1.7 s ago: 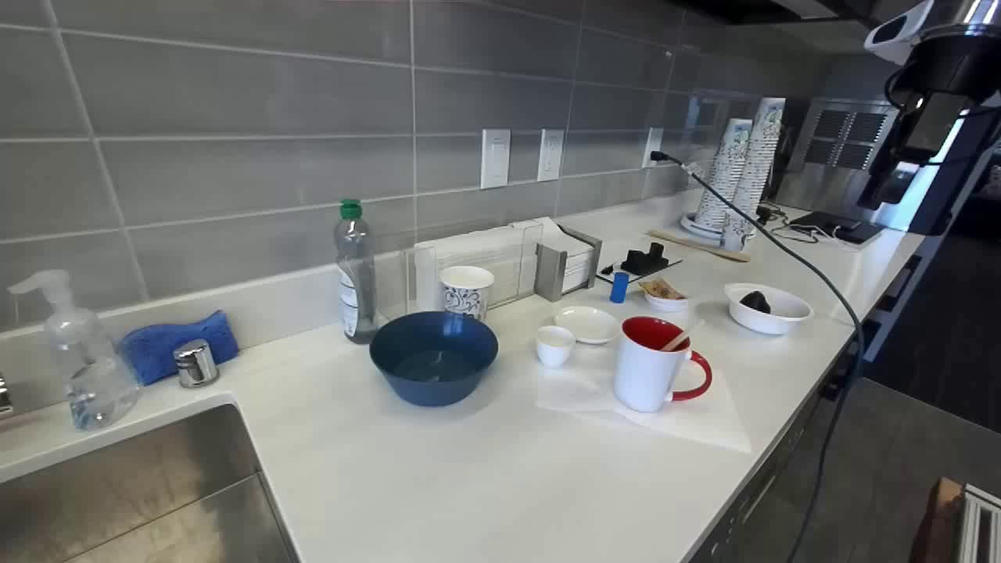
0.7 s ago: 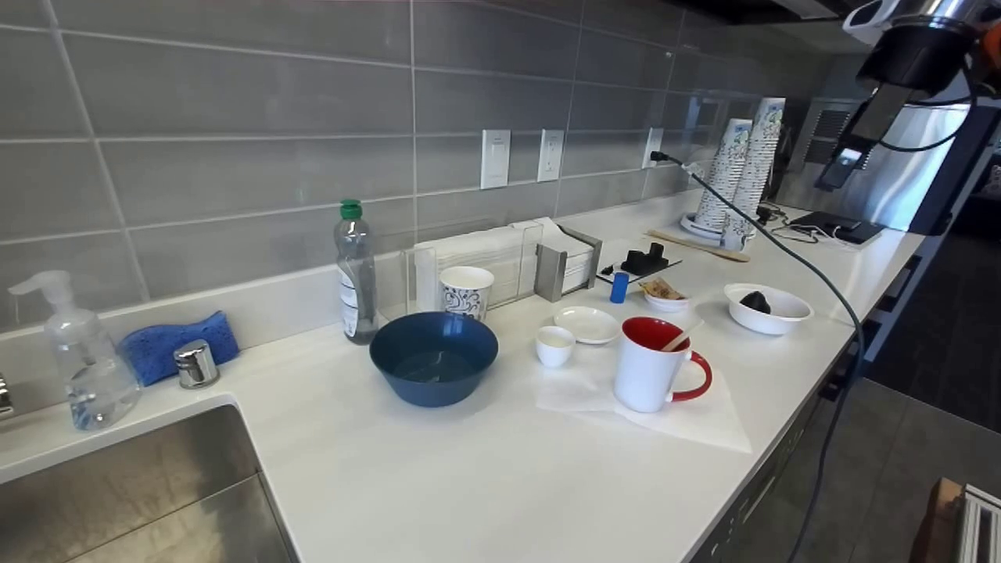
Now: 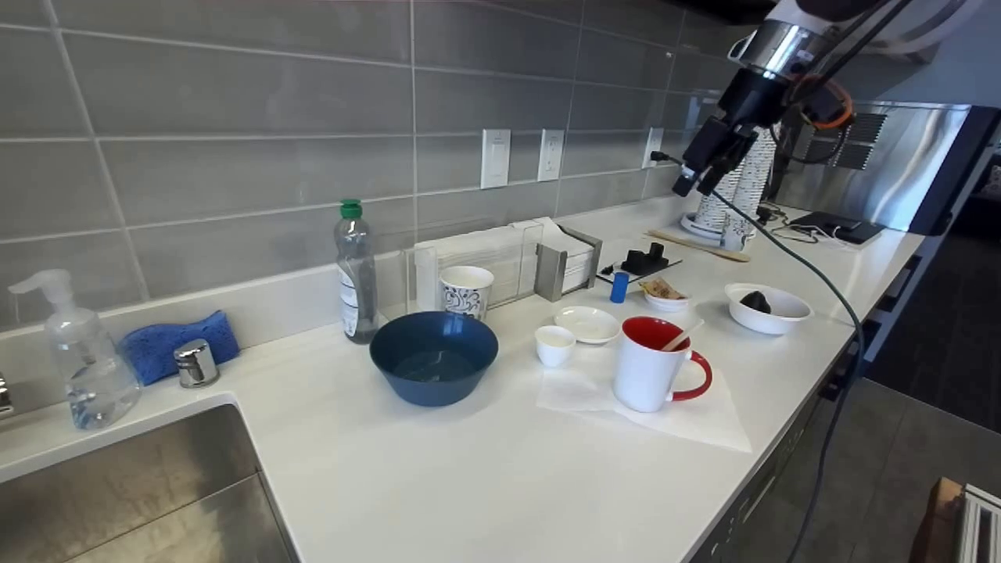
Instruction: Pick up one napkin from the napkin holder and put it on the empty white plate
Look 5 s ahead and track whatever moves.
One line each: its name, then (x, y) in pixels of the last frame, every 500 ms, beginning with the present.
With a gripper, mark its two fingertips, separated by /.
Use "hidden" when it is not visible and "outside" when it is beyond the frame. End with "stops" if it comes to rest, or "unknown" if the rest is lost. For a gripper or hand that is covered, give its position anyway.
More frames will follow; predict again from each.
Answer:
gripper: (705, 194)/(682, 195) (647, 202)/(617, 201) (614, 210)/(582, 209) (602, 219)/(571, 219) (601, 217)/(570, 218) (593, 223)/(563, 225) (587, 229)/(557, 232) (576, 236)/(556, 239) (572, 240)/(554, 244) stops

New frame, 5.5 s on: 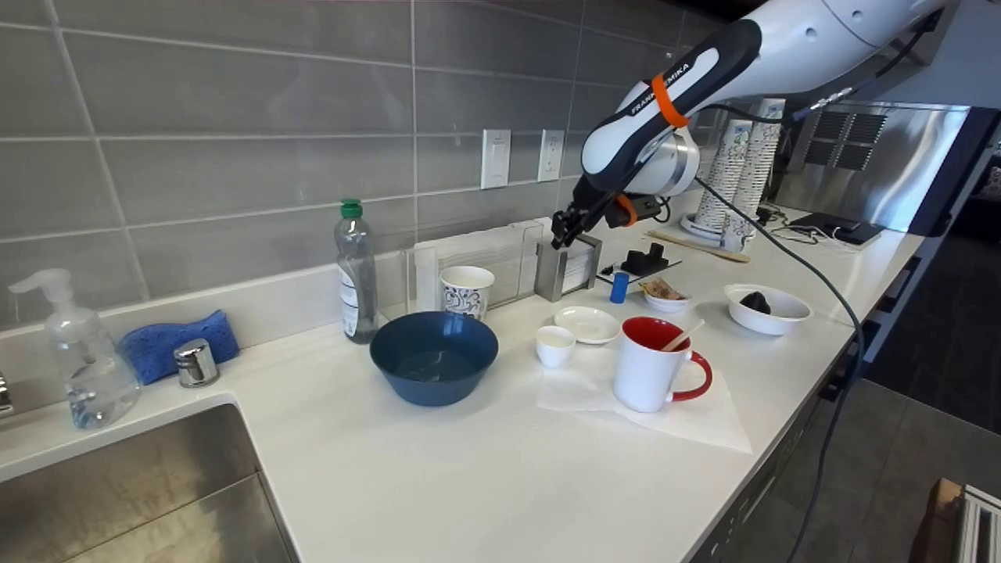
gripper: (567, 244)/(556, 247) (564, 245)/(557, 247) (563, 245)/(559, 246) (559, 239)/(559, 239) (560, 238)/(557, 239) (565, 240)/(553, 244) (562, 244)/(555, 246) (560, 243)/(556, 244) (558, 241)/(556, 241) (557, 235)/(556, 235) (570, 222)/(570, 222)

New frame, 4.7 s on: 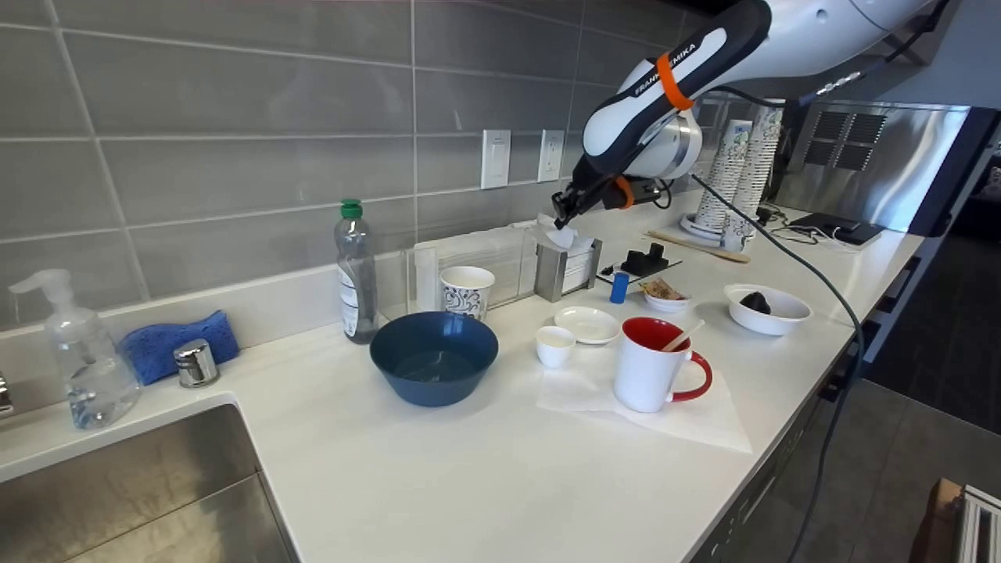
white paper napkin: (552, 231) (568, 235) (602, 268) (629, 276) (602, 278) (574, 274) (582, 306) (584, 311) stops
gripper: (560, 226)/(560, 226) (580, 226)/(580, 226) (610, 239)/(609, 239) (631, 237)/(631, 237) (601, 233)/(601, 233) (584, 228)/(583, 228) (593, 272)/(592, 272) (595, 302)/(594, 302) (589, 307)/(587, 306) (597, 310)/(576, 309) (612, 270)/(580, 268)

